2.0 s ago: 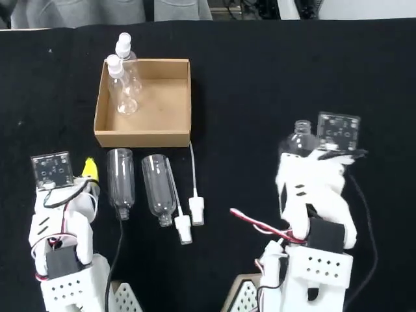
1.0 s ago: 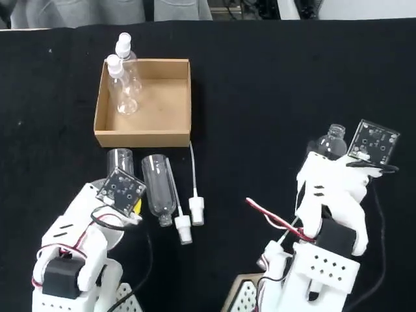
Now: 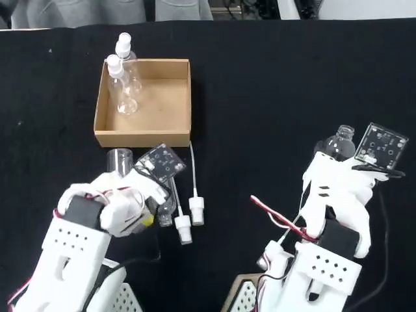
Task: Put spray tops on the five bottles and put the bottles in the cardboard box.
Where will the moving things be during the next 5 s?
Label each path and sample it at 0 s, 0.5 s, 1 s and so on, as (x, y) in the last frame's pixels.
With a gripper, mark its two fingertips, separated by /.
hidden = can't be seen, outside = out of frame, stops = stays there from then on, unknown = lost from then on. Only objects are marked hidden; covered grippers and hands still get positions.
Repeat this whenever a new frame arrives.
clear plastic bottle: (332, 151) (332, 151) (335, 152) (348, 156) stops
clear plastic bottle: (159, 188) (159, 188) (159, 188) (159, 188) (159, 188) (159, 188) (159, 188) (159, 188) (154, 189) (152, 190) (144, 196)
left gripper: (152, 203)/(151, 222) (163, 205)/(159, 235) (166, 215)/(164, 245) (176, 221)/(172, 252) (177, 223)/(169, 253) (182, 221)/(174, 251) (186, 219)/(180, 249) (191, 218)/(185, 246) (191, 218)/(186, 247) (191, 219)/(188, 247) (191, 221)/(190, 244)
right gripper: (318, 142)/(346, 152) (318, 142)/(346, 152) (322, 143)/(350, 153) (335, 146)/(362, 158) stops

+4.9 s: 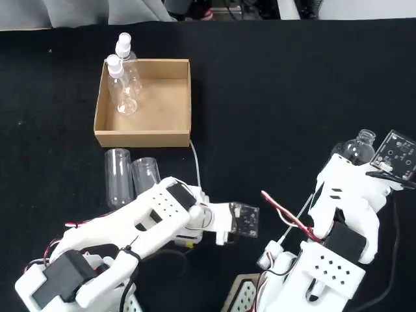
clear plastic bottle: (351, 155) (351, 155) (351, 155) (351, 155) (351, 155) (351, 155) (351, 155) (341, 151) (334, 146) (313, 146) (288, 147)
white spray top with tube: hidden hidden hidden hidden hidden hidden hidden (181, 135) (168, 126) (161, 127) (157, 128)
white spray top with tube: (201, 196) (203, 194) (208, 188) (215, 179) stops
clear plastic bottle: (150, 191) (132, 208) (130, 211) (129, 212) hidden (129, 213) stops
clear plastic bottle: (119, 182) (107, 183) (106, 183) (105, 183) (102, 184) (100, 184) (103, 184) hidden (104, 184) hidden hidden
left gripper: (191, 219)/(189, 247) (192, 224)/(192, 238) (194, 220)/(194, 230) (198, 204)/(200, 213) (201, 176)/(206, 184) (196, 150)/(202, 156) (190, 132)/(198, 138) (187, 122)/(199, 127) (166, 117)/(185, 118) (156, 116)/(176, 118) (149, 118)/(171, 119)
right gripper: (337, 144)/(364, 157) (337, 144)/(364, 157) (337, 144)/(364, 157) (337, 144)/(364, 157) (337, 144)/(364, 157) (337, 144)/(364, 157) (337, 144)/(364, 157) (327, 140)/(356, 151) (319, 132)/(352, 143) (297, 131)/(332, 140) (272, 135)/(306, 138)

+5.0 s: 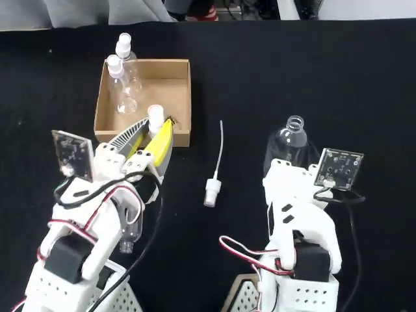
clear plastic bottle: (288, 147) (269, 148) (256, 150) (246, 152) (234, 155) (221, 161) (220, 162) (216, 166) stops
white spray top with tube: (157, 128) (153, 130) (155, 131) (134, 121) (119, 113) (122, 112) (137, 115) (140, 117) (134, 115) stops
left gripper: (149, 118)/(171, 119) (142, 125)/(164, 123) (142, 125)/(164, 122) (122, 117)/(138, 109) (106, 110)/(116, 99) (109, 110)/(118, 99) (123, 114)/(133, 102) (127, 115)/(138, 104) (121, 113)/(131, 102) (120, 113)/(129, 101) (118, 111)/(127, 99)
right gripper: (272, 135)/(306, 138) (252, 138)/(287, 137) (238, 142)/(272, 138) (227, 146)/(261, 139) (215, 152)/(248, 140) (203, 160)/(233, 144) (202, 162)/(232, 144) (197, 167)/(227, 147) stops

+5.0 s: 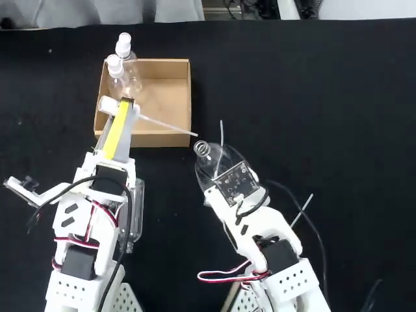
clear plastic bottle: (214, 164) (214, 161) (214, 160) (214, 159) (215, 157) (216, 155) (211, 158) (210, 158) stops
white spray top with tube: (131, 113) (132, 114) (136, 115) (135, 114) (137, 115) (139, 116) (154, 124) (166, 131) (176, 136) (177, 137) (186, 145)
left gripper: (118, 111)/(127, 99) (119, 112)/(129, 99) (123, 113)/(133, 102) (122, 112)/(132, 100) (124, 114)/(134, 102) (125, 115)/(136, 103) (138, 121)/(151, 111) (149, 125)/(164, 118) (158, 131)/(176, 123) (159, 131)/(177, 124) (163, 134)/(185, 129)
right gripper: (196, 165)/(226, 145) (195, 162)/(226, 142) (196, 160)/(226, 141) (195, 160)/(226, 139) (196, 158)/(226, 138) (196, 157)/(227, 136) (192, 160)/(222, 139) (190, 161)/(220, 139) (190, 161)/(220, 139) (190, 161)/(220, 140) (189, 164)/(219, 142)

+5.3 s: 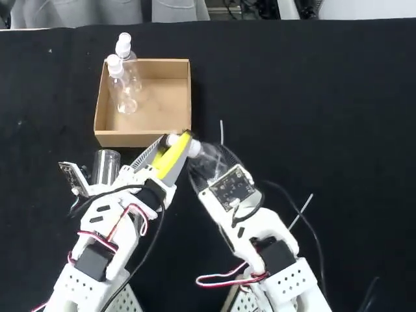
clear plastic bottle: (209, 162) (202, 168) (202, 168) (203, 170) (203, 171) (206, 168) (207, 167) (206, 168) (204, 171) (200, 175) (199, 172)
white spray top with tube: (192, 150) (186, 157) (186, 157) (187, 158) (188, 159) (191, 154) (192, 153) (192, 153) (189, 158) (184, 162) (183, 160)
left gripper: (165, 135)/(189, 131) (165, 134)/(188, 129) (149, 125)/(169, 117) (138, 121)/(157, 111) (133, 119)/(153, 109) (133, 118)/(154, 109) (134, 122)/(156, 113) (139, 125)/(162, 118) (148, 127)/(171, 122) (149, 127)/(173, 122) (141, 125)/(164, 120)
right gripper: (188, 165)/(218, 144) (182, 174)/(209, 150) (182, 174)/(209, 150) (183, 174)/(210, 152) (183, 175)/(211, 153) (184, 170)/(213, 148) (184, 169)/(214, 146) (184, 170)/(214, 147) (182, 175)/(210, 152) (178, 180)/(206, 156) (177, 176)/(205, 153)

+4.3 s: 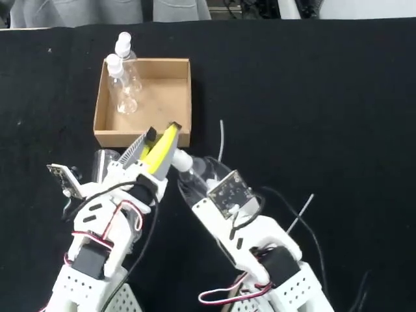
white spray top with tube: (185, 163) (184, 161) (183, 159) (183, 158) (190, 164) (193, 168) (192, 171) (192, 174) stops
left gripper: (152, 128)/(176, 123) (144, 126)/(168, 121) (136, 124)/(159, 118) (134, 125)/(158, 119) (154, 132)/(181, 132) (158, 134)/(186, 136) (146, 130)/(175, 131) (116, 125)/(144, 121) (89, 122)/(113, 115) (74, 127)/(83, 124) (76, 136)/(81, 134)
right gripper: (179, 181)/(206, 157) (178, 178)/(205, 154) (177, 175)/(204, 151) (176, 173)/(203, 149) (177, 174)/(203, 151) (178, 175)/(203, 152) (178, 179)/(204, 155) (179, 182)/(204, 158) (180, 184)/(205, 161) stops

